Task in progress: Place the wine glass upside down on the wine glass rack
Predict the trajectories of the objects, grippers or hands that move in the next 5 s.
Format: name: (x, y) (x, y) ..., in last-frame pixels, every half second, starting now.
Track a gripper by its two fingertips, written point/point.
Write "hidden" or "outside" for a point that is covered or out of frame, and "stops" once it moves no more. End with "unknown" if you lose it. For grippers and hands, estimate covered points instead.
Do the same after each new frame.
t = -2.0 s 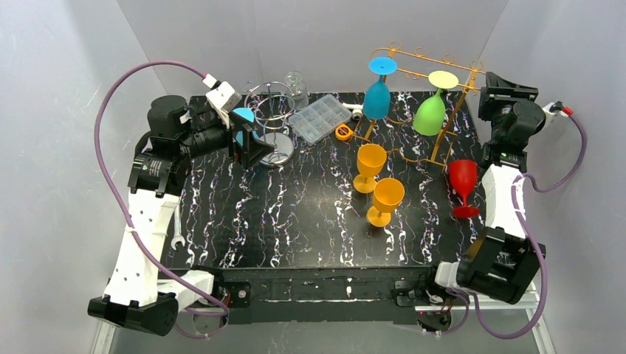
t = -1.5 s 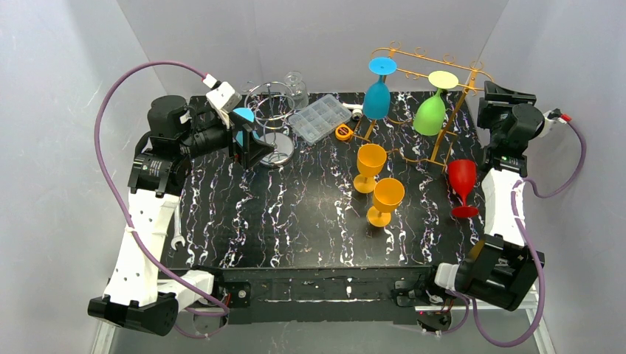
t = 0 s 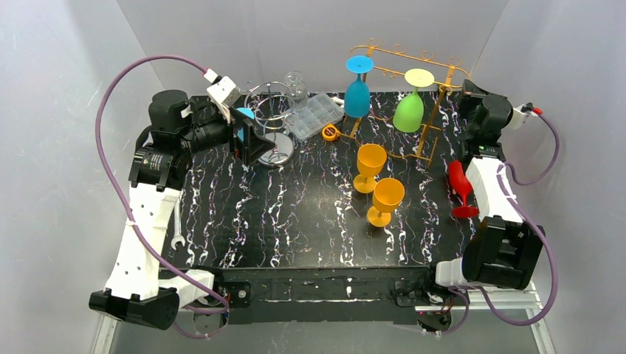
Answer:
robot's right gripper: (466, 83)/(466, 83) (453, 79)/(452, 106) (463, 125)/(471, 153) (463, 167)/(483, 191) (456, 182)/(478, 202) (437, 197)/(453, 210) (435, 199)/(444, 208) (450, 168)/(471, 188) (459, 190)/(480, 208) (442, 203)/(454, 215) (445, 193)/(447, 194)

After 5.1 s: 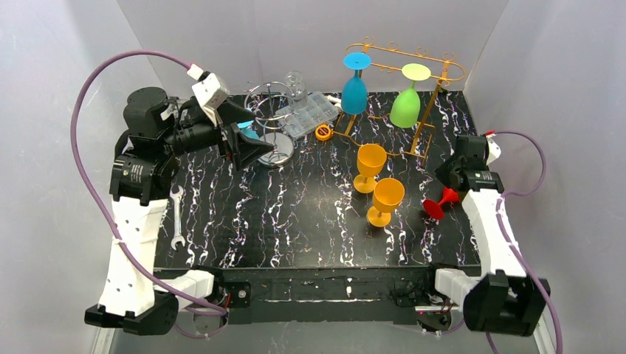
red wine glass: (458, 195) (464, 201) (472, 208) (466, 202) (463, 199) (463, 197) (433, 185) (370, 167) (306, 149) (298, 149) (290, 121)
robot's left gripper: (257, 117)/(273, 146) (253, 111)/(269, 150) (256, 109)/(272, 146) (254, 109)/(270, 147) (253, 111)/(269, 149) (252, 111)/(269, 148) (254, 113)/(270, 151) (254, 108)/(270, 146) (262, 107)/(273, 148) (272, 122)/(276, 151) (277, 134)/(278, 144)
robot's right gripper: (440, 174)/(440, 174) (443, 161)/(451, 168) (443, 183)/(466, 203) (446, 204)/(466, 225) (435, 205)/(448, 219) (436, 204)/(439, 208) (438, 179)/(441, 183) (415, 150)/(419, 152) (343, 163)/(346, 162) (311, 175)/(313, 172) (303, 180)/(305, 176)

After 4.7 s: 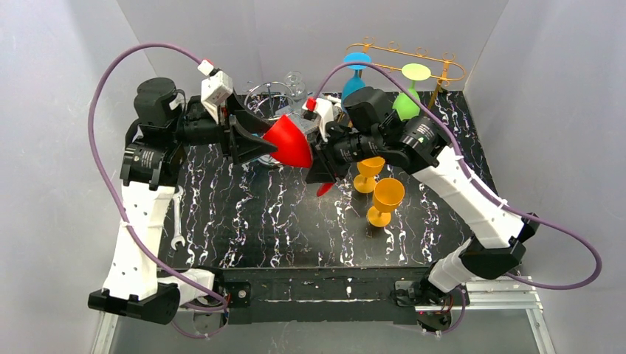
red wine glass: (298, 150) (286, 104) (273, 58) (261, 49) (249, 56) (254, 70) (257, 75) (304, 80) (390, 97) (413, 109) (432, 115)
robot's left gripper: (275, 131)/(278, 146) (280, 153)/(280, 153) (264, 80)/(264, 80) (236, 50)/(236, 50) (251, 94)/(251, 94) (257, 106)/(257, 106) (250, 103)/(266, 120) (237, 105)/(261, 142) (243, 114)/(266, 149) (258, 116)/(280, 140) (257, 114)/(278, 139)
robot's right gripper: (306, 180)/(308, 177) (293, 172)/(308, 148) (368, 109)/(394, 82) (264, 103)/(269, 89) (278, 78)/(266, 58) (242, 92)/(226, 66) (233, 93)/(220, 70) (285, 59)/(301, 42) (367, 114)/(399, 106) (400, 120)/(432, 119) (418, 122)/(448, 128)

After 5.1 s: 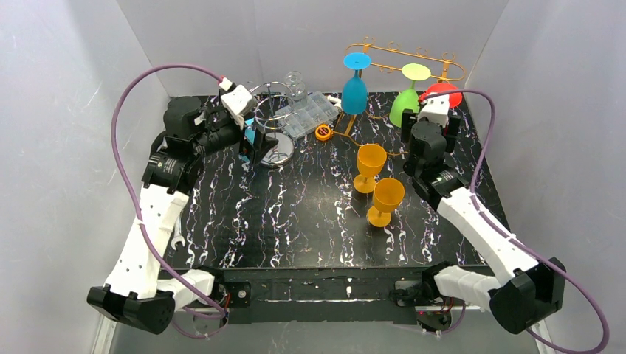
red wine glass: (434, 115) (450, 117) (441, 116) (435, 111) (434, 105) (437, 105) (437, 106) (431, 105) stops
robot's left gripper: (256, 115)/(277, 140) (264, 109)/(284, 133) (267, 110)/(286, 133) (271, 108)/(289, 130) (276, 96)/(292, 117) (273, 96)/(288, 117) stops
robot's right gripper: (418, 122)/(448, 127) (435, 121)/(462, 130) (418, 117)/(444, 120) (415, 118)/(439, 115) (415, 114)/(439, 106) (419, 117)/(442, 111) (418, 115)/(442, 109) (409, 113)/(431, 106) (409, 115)/(431, 109) (412, 115)/(435, 108) (415, 115)/(438, 110)

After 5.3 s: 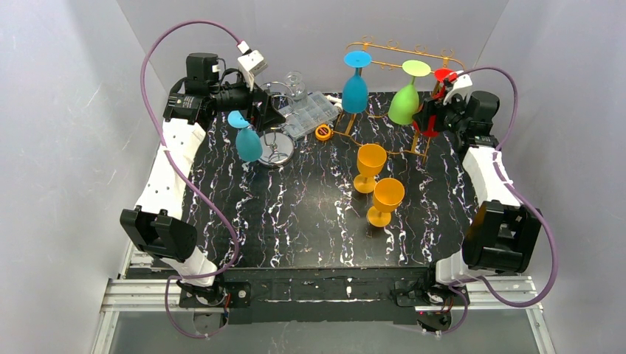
red wine glass: (431, 107) (431, 105) (430, 105) (431, 105) (432, 106) (433, 106) (433, 106) (433, 106) (433, 108) (425, 115) (414, 118)
gold wire wine glass rack: (399, 98) (399, 98) (399, 98) (399, 98) (399, 98) (399, 98) (399, 98) (398, 97) (395, 98) (394, 103) (389, 108)
blue wine glass: (355, 87) (355, 87) (355, 87) (355, 87) (355, 87) (355, 87) (355, 87) (354, 89) (351, 103) (331, 168) (293, 238)
green wine glass: (407, 96) (406, 96) (404, 97) (404, 97) (405, 98) (405, 98) (406, 98) (406, 99) (404, 104) (397, 107) (386, 111)
robot's left gripper: (271, 99)/(285, 119) (271, 99)/(286, 120) (272, 102)/(287, 121) (270, 109)/(285, 125) (262, 111)/(280, 128) stops
robot's right gripper: (414, 115)/(437, 109) (412, 114)/(434, 110) (414, 115)/(439, 113) (412, 112)/(437, 109) (439, 79)/(458, 86) (461, 76)/(471, 87) (469, 66)/(475, 75) (463, 67)/(467, 77) (463, 69)/(463, 69) (460, 78)/(460, 78) (456, 85)/(456, 85)

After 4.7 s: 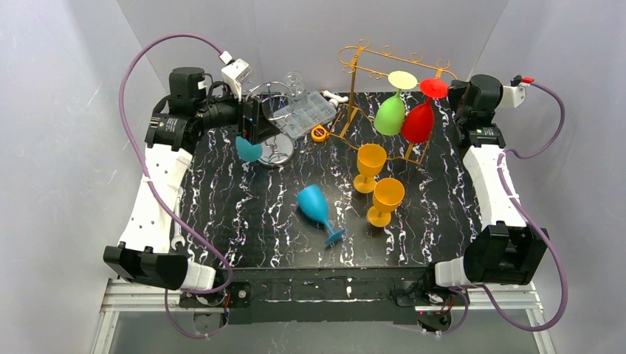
red wine glass: (422, 115) (409, 120) (417, 131) (447, 135) (444, 130) (436, 122) (423, 126) (431, 129) (438, 133) (435, 139) (428, 145)
gold wire wine glass rack: (392, 105) (388, 109) (391, 113) (418, 116) (407, 115) (396, 113) stops
blue wine glass: (319, 212) (278, 253) (271, 265) stops
green wine glass: (393, 107) (381, 113) (390, 118) (421, 119) (416, 119) (406, 116) (405, 108) (407, 116) (409, 123) (405, 148) (399, 179)
robot's left gripper: (261, 115)/(279, 131) (266, 117)/(284, 133) (295, 93)/(313, 107) (304, 62)/(323, 73) (332, 76)/(350, 80) (334, 71)/(351, 74) (342, 75)/(345, 76) (342, 77)/(345, 77) (342, 78)/(345, 79) (346, 82)/(348, 83) (345, 77)/(346, 77)
robot's right gripper: (456, 83)/(456, 83) (450, 88)/(450, 88) (459, 103)/(459, 104) (489, 107)/(489, 108) (473, 96)/(473, 97) (460, 85)/(461, 86) (451, 84)/(459, 94) (454, 85)/(471, 101) (455, 87)/(479, 105) (462, 52)/(490, 71) (430, 73)/(456, 87)

